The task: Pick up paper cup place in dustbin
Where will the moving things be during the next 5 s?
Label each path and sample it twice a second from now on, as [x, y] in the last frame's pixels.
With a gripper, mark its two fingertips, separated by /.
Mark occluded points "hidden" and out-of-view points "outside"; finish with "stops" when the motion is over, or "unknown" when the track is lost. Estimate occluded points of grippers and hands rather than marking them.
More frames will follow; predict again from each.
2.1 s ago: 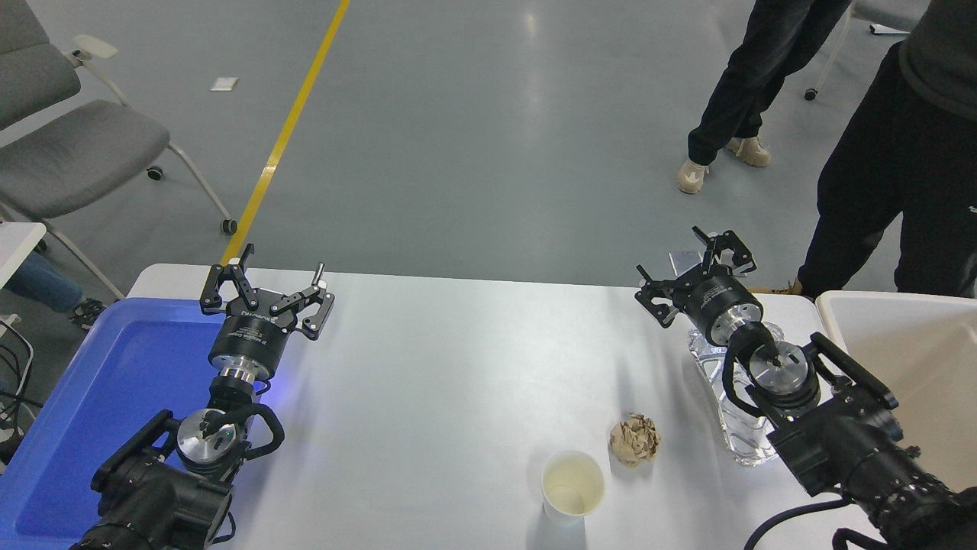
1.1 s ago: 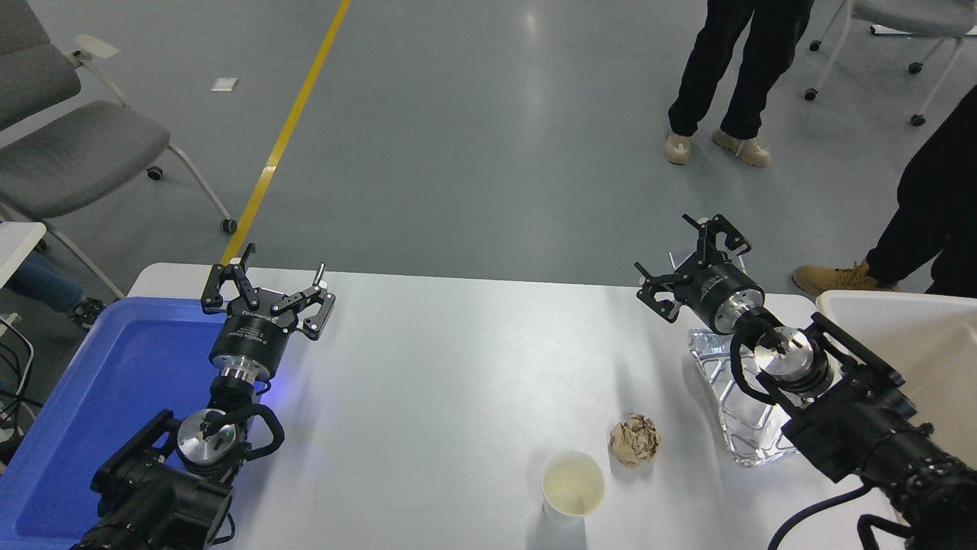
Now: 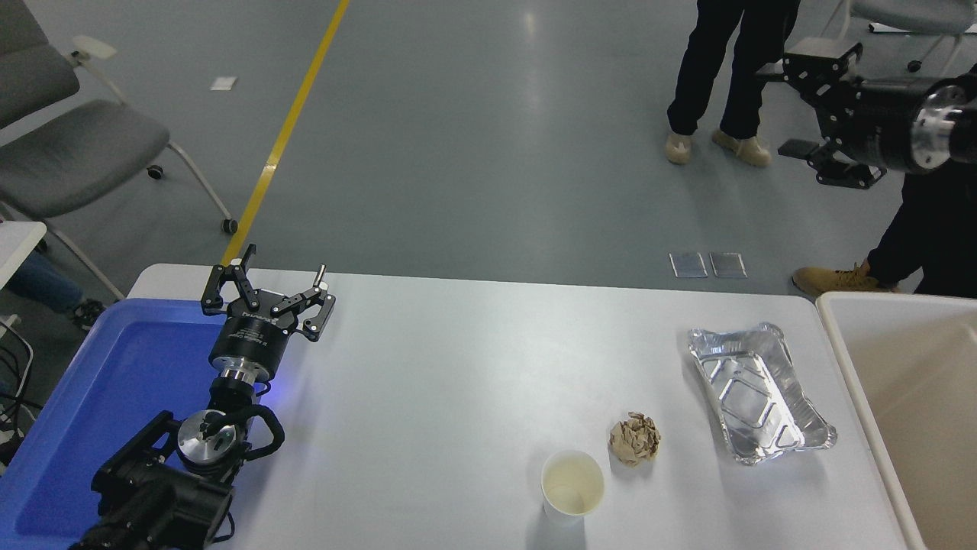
robot's right gripper: [763, 74]/[782, 143] [710, 168]/[776, 198] [677, 282]/[761, 274] [633, 336]/[725, 333] [616, 351]/[707, 353] [610, 385]/[692, 387] [602, 449]/[675, 449] [596, 460]/[664, 460] [599, 473]/[665, 473] [606, 481]/[650, 481] [620, 489]/[620, 489]

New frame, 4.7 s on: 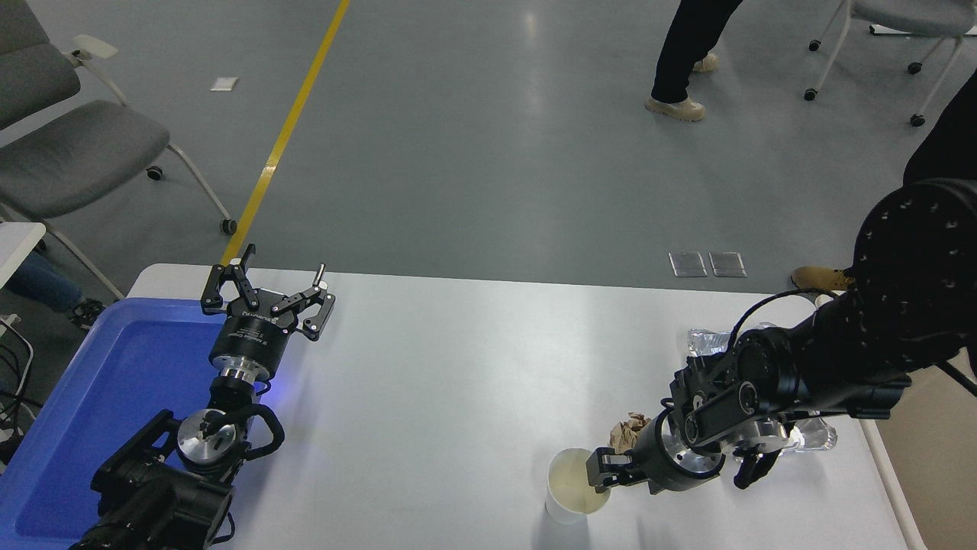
white paper cup: [576, 486] [592, 487] [617, 429] [666, 354] [808, 213] hidden hidden [972, 357] [956, 430] hidden hidden
robot's right gripper: [620, 484]/[626, 484] [618, 490]/[618, 490] [634, 459]/[634, 459] [696, 347]/[696, 347] [810, 250]/[810, 250] outside outside outside outside/[966, 481] outside/[968, 431] [938, 209]/[935, 271]

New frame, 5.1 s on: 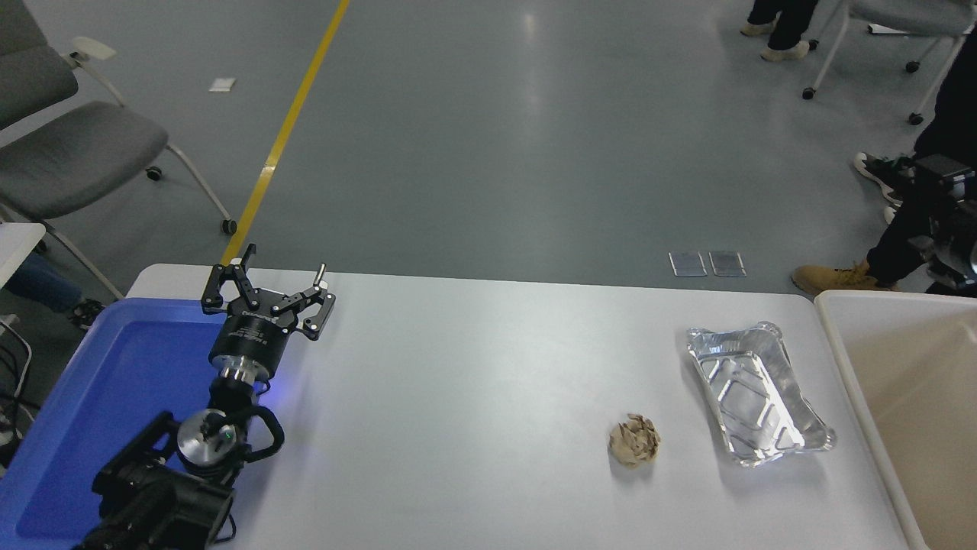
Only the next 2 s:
robot's right gripper: [905, 170]/[915, 232] [763, 106]/[816, 146] [670, 181]/[748, 180] [657, 314]/[735, 297] [677, 349]/[760, 345]

